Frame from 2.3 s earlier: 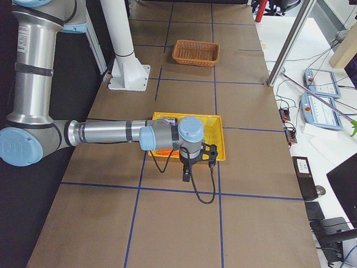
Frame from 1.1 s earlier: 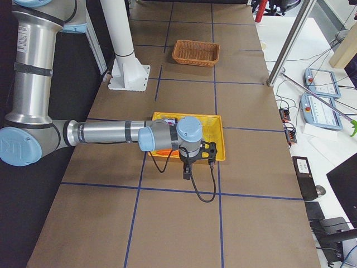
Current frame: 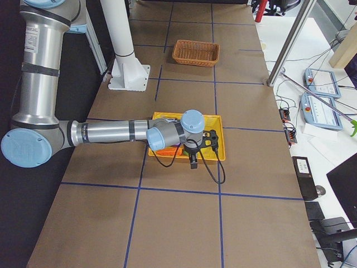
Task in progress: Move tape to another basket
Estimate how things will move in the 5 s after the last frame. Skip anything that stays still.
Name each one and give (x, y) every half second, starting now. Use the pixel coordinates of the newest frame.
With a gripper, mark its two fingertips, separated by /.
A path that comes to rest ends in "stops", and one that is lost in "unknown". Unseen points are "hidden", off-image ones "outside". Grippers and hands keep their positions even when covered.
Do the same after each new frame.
yellow tape roll: (199, 145) (199, 145) (199, 145) (199, 145) (199, 145) (199, 144) (199, 144) (199, 130) (200, 103) (201, 81) hidden
robot's right gripper: (191, 148)/(193, 166) (198, 135)/(202, 150) (202, 137)/(207, 149) (201, 139)/(208, 151) (199, 142)/(207, 153) (198, 145)/(205, 153) (199, 147)/(202, 151) (203, 142)/(205, 145) (202, 118)/(204, 121) (198, 86)/(198, 89) (193, 66)/(193, 69)

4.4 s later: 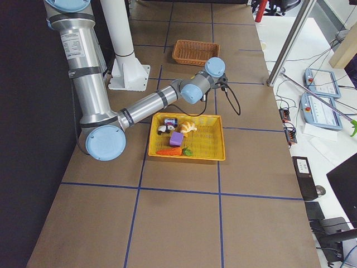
yellow tape roll: (201, 81) hidden hidden (187, 39) (186, 36) (183, 31) (180, 26) (178, 23) stops
robot's left gripper: outside outside (204, 5)/(204, 4) (205, 17)/(203, 14) (196, 24)/(198, 14) (186, 20)/(189, 5) (181, 18)/(184, 3) (179, 19)/(182, 4) (179, 19)/(181, 8) (180, 15)/(181, 12) (179, 13)/(180, 10)
robot's right gripper: (198, 92)/(199, 95) (194, 69)/(194, 72) (188, 56)/(188, 59) (187, 49)/(187, 52) (187, 42)/(186, 45) (182, 34)/(182, 37) (179, 31)/(179, 34) (177, 30)/(176, 33) (177, 30)/(176, 33) (178, 28)/(178, 33) (179, 23)/(177, 38)

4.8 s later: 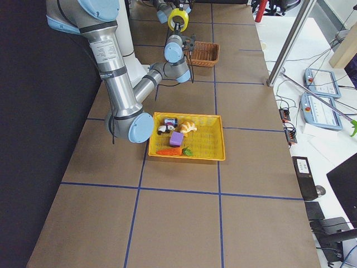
yellow tape roll: (178, 20) (181, 23) (185, 26) (187, 29) (186, 31) (187, 34) (192, 42) (195, 49) (195, 54) stops
robot's left gripper: (180, 14)/(181, 11) (178, 9)/(179, 6) (183, 16)/(184, 13) (189, 27)/(189, 25) (188, 31)/(189, 31) (187, 37)/(187, 38) (194, 46)/(194, 47) (197, 51)/(197, 52) (195, 56)/(196, 58) (195, 51)/(196, 57) (203, 28)/(203, 35)
robot's right gripper: (179, 24)/(177, 36) (178, 28)/(175, 43) (178, 38)/(176, 54) (187, 57)/(185, 72) (190, 71)/(188, 87) (190, 76)/(187, 92) (189, 78)/(186, 93) (189, 78)/(186, 94) (189, 77)/(186, 93) (189, 77)/(186, 93) (195, 82)/(191, 97)

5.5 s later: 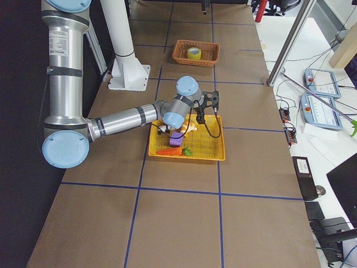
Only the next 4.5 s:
robot's left gripper: (208, 8)/(205, 15) outside outside outside outside stops
robot's right gripper: (204, 104)/(203, 119) (195, 139)/(198, 155) (183, 162)/(188, 182) (181, 168)/(184, 189) (175, 171)/(177, 192) (172, 173)/(175, 193) stops

